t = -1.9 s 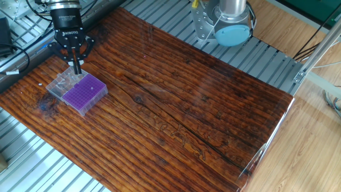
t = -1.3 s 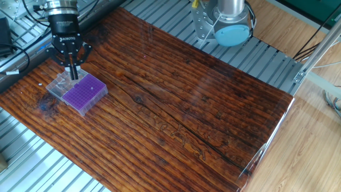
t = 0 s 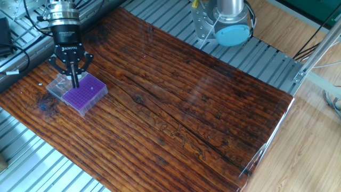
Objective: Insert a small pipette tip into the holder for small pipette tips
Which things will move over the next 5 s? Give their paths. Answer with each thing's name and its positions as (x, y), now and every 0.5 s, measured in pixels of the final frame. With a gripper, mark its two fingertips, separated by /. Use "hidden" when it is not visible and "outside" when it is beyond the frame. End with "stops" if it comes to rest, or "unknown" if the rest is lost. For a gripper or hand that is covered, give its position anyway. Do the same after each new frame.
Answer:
small clear pipette tip: (76, 89) (75, 89) (75, 87) (78, 80) (81, 78) (81, 83) (82, 86) (82, 89) (84, 95) stops
gripper: (77, 87)/(77, 87) (76, 87)/(76, 87) (75, 86)/(75, 86) (78, 77)/(78, 77) (81, 74)/(80, 74) (81, 80)/(81, 80) (82, 83)/(82, 83) (82, 87)/(82, 87) (83, 92)/(83, 92) (84, 95)/(84, 95) (85, 96)/(84, 96)

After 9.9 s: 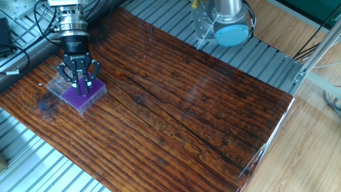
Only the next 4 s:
gripper: (88, 93)/(79, 95) (86, 94)/(80, 95) (86, 91)/(82, 91) (87, 87)/(87, 87) (92, 82)/(92, 81) (99, 75)/(98, 75) (103, 68)/(102, 68) (102, 65)/(102, 65) (112, 72)/(112, 72)

